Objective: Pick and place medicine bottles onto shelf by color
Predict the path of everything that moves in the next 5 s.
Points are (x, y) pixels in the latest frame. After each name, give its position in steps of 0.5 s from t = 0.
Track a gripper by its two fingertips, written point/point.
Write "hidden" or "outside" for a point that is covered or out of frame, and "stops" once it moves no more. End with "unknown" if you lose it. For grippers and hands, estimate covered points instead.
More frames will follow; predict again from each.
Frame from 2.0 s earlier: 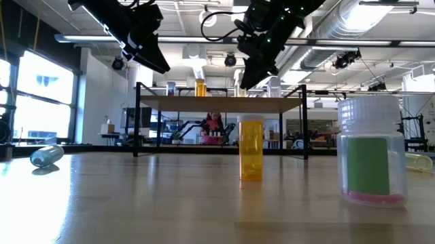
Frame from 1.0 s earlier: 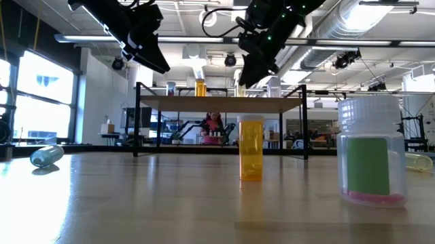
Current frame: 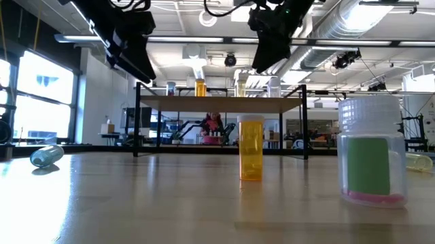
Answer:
blue pill bottle: (47, 156) (47, 156) (47, 156) (47, 156) (47, 156) (47, 156) (44, 156) (47, 153) (82, 117) (135, 59) (162, 57)
robot's left gripper: (149, 82)/(154, 79) (124, 83)/(130, 77) (103, 73)/(110, 62) (70, 102)/(83, 92) (49, 141)/(69, 135) (34, 132)/(57, 130) (23, 158)/(47, 162) (32, 162)/(40, 165) (79, 116)/(85, 117) (134, 66)/(138, 64) (168, 61)/(171, 59)
robot's right gripper: (254, 69)/(258, 74) (240, 66)/(243, 73) (229, 51)/(232, 60) (241, 56)/(243, 65) (244, 53)/(244, 62) (242, 51)/(243, 61) (241, 50)/(242, 60) (237, 54)/(238, 61) (227, 40)/(229, 47) (214, 16)/(214, 22) outside/(205, 0)

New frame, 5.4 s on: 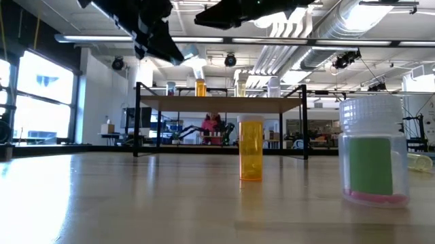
blue pill bottle: (184, 56) (171, 58) (161, 59) (160, 54) (162, 45) (161, 43) (161, 42) (163, 43) (170, 38) (169, 60) (168, 80)
robot's left gripper: (181, 63)/(183, 61) (169, 77)/(170, 75) (157, 69)/(158, 66) (158, 63)/(159, 60) (162, 54)/(162, 50) (162, 51)/(162, 48) (162, 52)/(162, 48) (161, 56)/(162, 51) (149, 52)/(153, 47) (141, 67)/(145, 63) (141, 68)/(145, 64)
robot's right gripper: (196, 17)/(195, 21) (175, 20)/(176, 25) (167, 33)/(168, 39) (165, 38)/(166, 45) (163, 34)/(165, 41) (163, 33)/(164, 38) (163, 33)/(164, 37) (165, 36)/(165, 40) (172, 32)/(173, 35) (170, 56)/(172, 58) (167, 76)/(169, 77)

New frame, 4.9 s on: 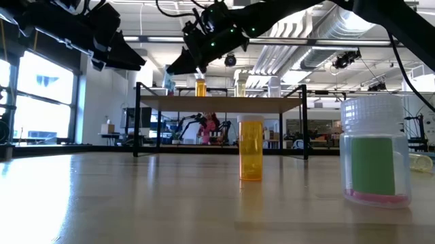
blue pill bottle: (168, 77) (168, 86) stops
orange pill bottle: (200, 87) (205, 90) (211, 94) stops
robot's right gripper: (168, 72)/(169, 73) (167, 79)/(168, 80) (166, 80)/(168, 81) (167, 81)/(169, 83) (167, 81)/(169, 83) (168, 77)/(170, 79) (185, 62)/(188, 64) (204, 77)/(205, 78) (206, 63)/(207, 63) (205, 82)/(205, 83) (204, 89)/(204, 89)

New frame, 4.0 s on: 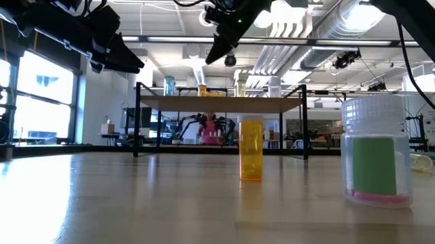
orange pill bottle: (211, 96) (212, 96) (212, 96) (213, 96) (213, 95) (214, 95) (201, 59) (189, 29) (180, 6) (178, 0) (177, 0)
robot's left gripper: (140, 71)/(144, 67) (139, 71)/(144, 66) (139, 71)/(144, 66) (139, 71)/(144, 67) (139, 71)/(144, 66) (139, 71)/(144, 66) (141, 70)/(146, 64) (165, 56)/(168, 48) (179, 28)/(182, 22) (179, 10)/(181, 2) (178, 2)/outside
robot's right gripper: (206, 63)/(207, 63) (205, 82)/(205, 83) (204, 89)/(204, 89) (205, 97)/(206, 97) (205, 100)/(206, 100) (206, 100)/(206, 100) (196, 63)/(196, 64) (177, 19)/(176, 22) outside outside outside

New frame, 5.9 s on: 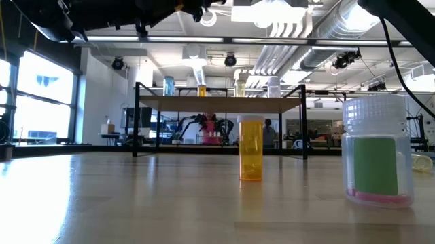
orange pill bottle: (177, 1) (178, 23) (178, 44) (179, 61) (182, 58) (183, 57) (183, 57) (188, 50) (196, 38) (207, 30) (204, 56)
robot's left gripper: (180, 6)/(181, 2) (180, 36)/(183, 33) (180, 68)/(181, 65) (182, 75)/(184, 73) (186, 73)/(187, 71) (187, 68)/(188, 66) (187, 69)/(188, 67) (187, 67)/(189, 65) (185, 59)/(188, 55) (171, 46)/(175, 43) (160, 40)/(163, 36)
robot's right gripper: outside/(166, 2) (183, 12)/(182, 20) (189, 24)/(187, 32) (181, 35)/(177, 42) (179, 44)/(177, 49) (180, 44)/(178, 50) (180, 45)/(179, 49) (181, 46)/(180, 50) (189, 36)/(189, 40) (209, 12)/(209, 15) (201, 49)/(201, 52)

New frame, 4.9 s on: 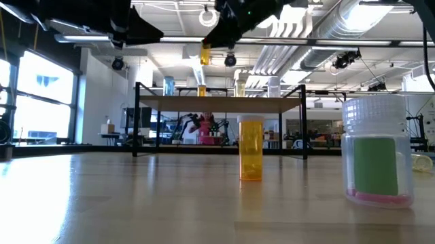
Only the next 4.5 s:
orange pill bottle: (205, 53) (199, 70) (201, 80) (201, 86) stops
robot's left gripper: (161, 40)/(164, 36) (159, 40)/(162, 36) (159, 40)/(162, 36) (159, 40)/(162, 36) (159, 40)/(162, 36) (159, 40)/(162, 36) (159, 42)/(162, 39) (156, 53)/(158, 51) (152, 63)/(154, 61) (152, 63)/(154, 61)
robot's right gripper: (203, 43)/(203, 46) (196, 61)/(198, 63) (199, 66)/(201, 68) (197, 77)/(199, 79) (198, 82)/(200, 84) (198, 82)/(201, 84) (197, 80)/(200, 83) (209, 63)/(212, 67) (240, 58)/(242, 63) (266, 87)/(267, 89)

